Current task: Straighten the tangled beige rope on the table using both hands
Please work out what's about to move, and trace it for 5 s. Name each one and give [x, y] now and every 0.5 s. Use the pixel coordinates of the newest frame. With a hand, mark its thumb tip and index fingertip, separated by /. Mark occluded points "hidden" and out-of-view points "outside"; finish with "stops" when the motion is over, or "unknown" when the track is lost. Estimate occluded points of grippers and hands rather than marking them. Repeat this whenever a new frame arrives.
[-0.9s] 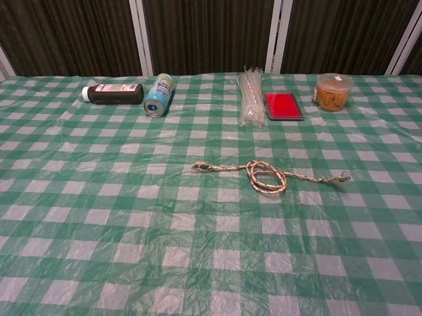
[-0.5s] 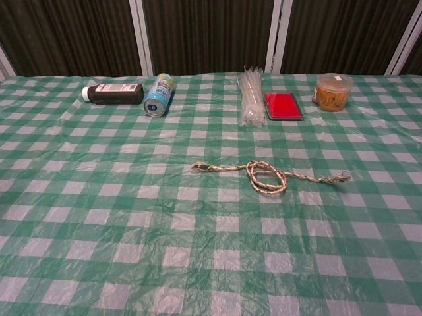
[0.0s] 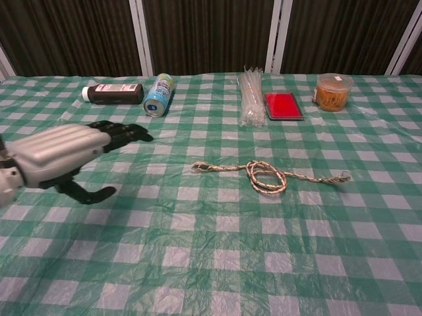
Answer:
beige braided rope: [268, 175] [268, 175] [268, 175] [268, 175] [268, 175] [264, 176] [256, 176] [249, 175] [246, 175] [243, 174] [241, 174]
left robot hand: [114, 190]/[151, 139] [183, 169]/[198, 153] [201, 170]/[212, 158] [206, 170]/[213, 164] [204, 169]/[208, 165] [199, 168]/[201, 164] [190, 166]/[192, 163] [182, 163]/[184, 160] [179, 161]/[181, 158] [176, 159]/[178, 156] [173, 158]/[175, 155]
right robot hand: outside outside outside outside outside outside [353, 161]/[324, 128] [329, 164]/[308, 140] [309, 167]/[297, 152] [302, 163]/[295, 155] [296, 163]/[293, 158]

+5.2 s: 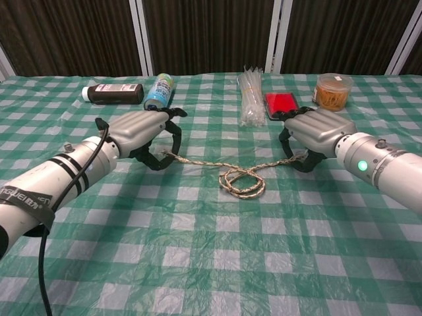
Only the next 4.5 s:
beige braided rope: [239, 174] [245, 168] [257, 156] [250, 160] [244, 169] [242, 168] [243, 175] [243, 169] stops
left robot hand: [172, 157]/[174, 155] [148, 152]/[150, 149] [113, 149]/[116, 145] [74, 151]/[76, 148] [47, 157]/[50, 154] [38, 161]/[41, 158] [40, 166]/[47, 155] [36, 161]/[56, 121] outside outside
right robot hand: [293, 163]/[291, 159] [319, 148]/[318, 143] [387, 140]/[386, 134] [421, 144]/[421, 137] outside outside outside outside outside outside

